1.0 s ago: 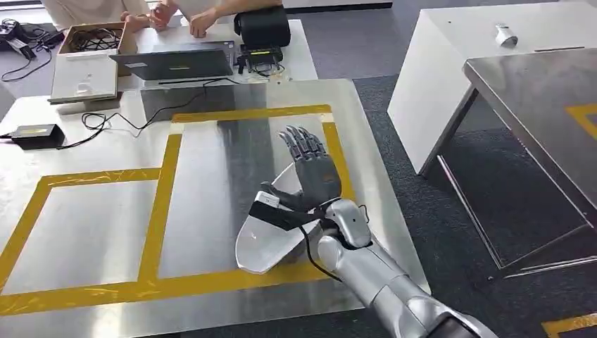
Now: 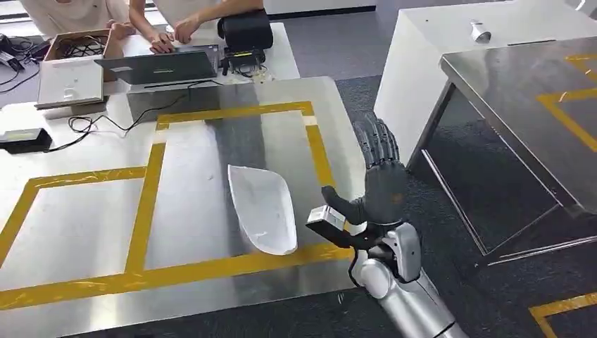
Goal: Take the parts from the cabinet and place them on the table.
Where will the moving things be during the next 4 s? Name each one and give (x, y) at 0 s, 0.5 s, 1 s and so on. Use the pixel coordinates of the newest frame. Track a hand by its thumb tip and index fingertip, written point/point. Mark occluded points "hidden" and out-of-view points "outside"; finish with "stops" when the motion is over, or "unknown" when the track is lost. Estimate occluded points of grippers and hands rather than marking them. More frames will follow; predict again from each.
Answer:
white curved plastic part: (263, 209) (259, 190) (260, 173) (254, 159) (259, 143) (262, 130) (257, 120) (251, 110) (248, 104)
right robot hand: (326, 190)/(357, 126) (353, 196)/(394, 130) (354, 199)/(394, 134) (424, 205)/(479, 151) (475, 224)/(542, 174) (504, 236)/(576, 189) (509, 233)/(576, 190) (515, 230)/(576, 192) (518, 229)/(576, 192)
human hand on the left: (172, 38)/(173, 49) (166, 33)/(167, 43) (166, 28)/(168, 37) (163, 25)/(165, 33) (164, 15)/(167, 23) (165, 7)/(167, 14) (161, 4)/(164, 11) (158, 2)/(160, 9) (156, 1)/(158, 7)
human hand on the right: (173, 32)/(176, 40) (172, 26)/(174, 36) (172, 22)/(173, 33) (169, 19)/(171, 30) (171, 11)/(173, 20) (172, 5)/(175, 13) (170, 3)/(173, 10) (169, 1)/(172, 7) (168, 0)/(171, 6)

